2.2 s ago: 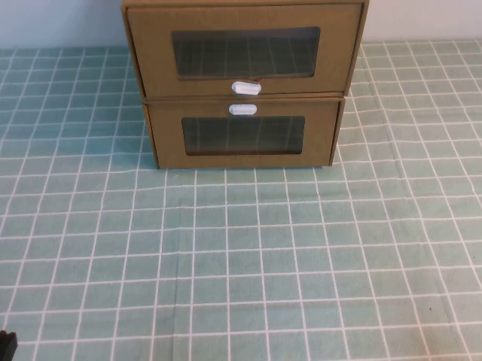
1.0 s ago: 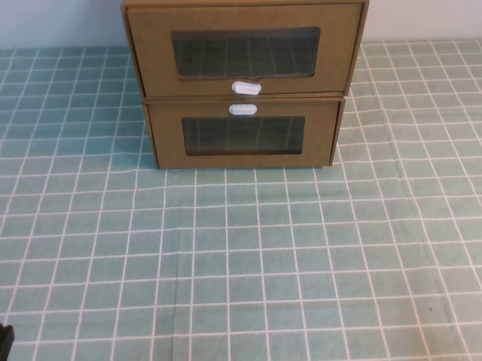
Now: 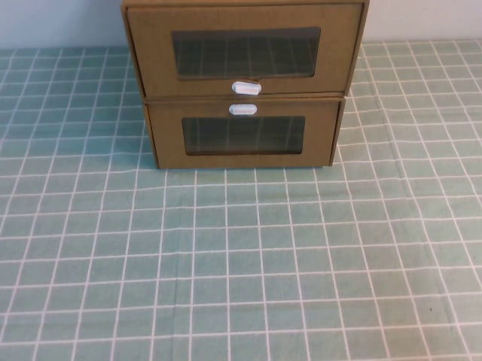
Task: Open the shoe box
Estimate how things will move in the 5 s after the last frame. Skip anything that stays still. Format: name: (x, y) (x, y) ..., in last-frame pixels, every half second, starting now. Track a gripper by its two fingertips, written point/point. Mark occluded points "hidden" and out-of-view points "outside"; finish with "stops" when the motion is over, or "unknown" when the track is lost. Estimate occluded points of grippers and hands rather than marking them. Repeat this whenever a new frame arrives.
brown cardboard shoe box drawer: (245, 51) (245, 51) (245, 51) (245, 51) (247, 53) (251, 56) (255, 60) (256, 64) (255, 64) (253, 65) (246, 72)
right gripper: outside outside outside outside (335, 99)/(325, 130) (292, 99)/(286, 126) (261, 110)/(256, 134) (256, 89)/(253, 109) (255, 92)/(253, 107) (252, 97)/(251, 108) (245, 111)/(243, 122)

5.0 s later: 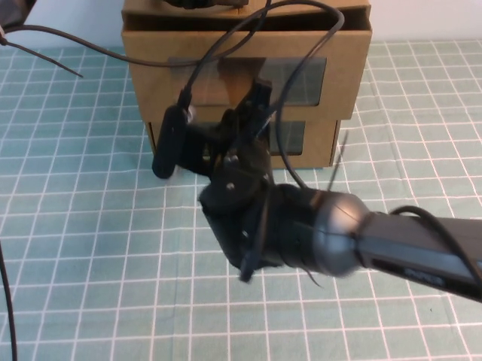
brown cardboard shoe box drawer: (246, 72) (254, 104) (255, 111) stops
right gripper: (245, 111)/(243, 122) (250, 183)/(248, 195) (251, 199)/(247, 217) (263, 163)/(257, 187) (282, 94)/(273, 120) outside outside outside outside outside outside

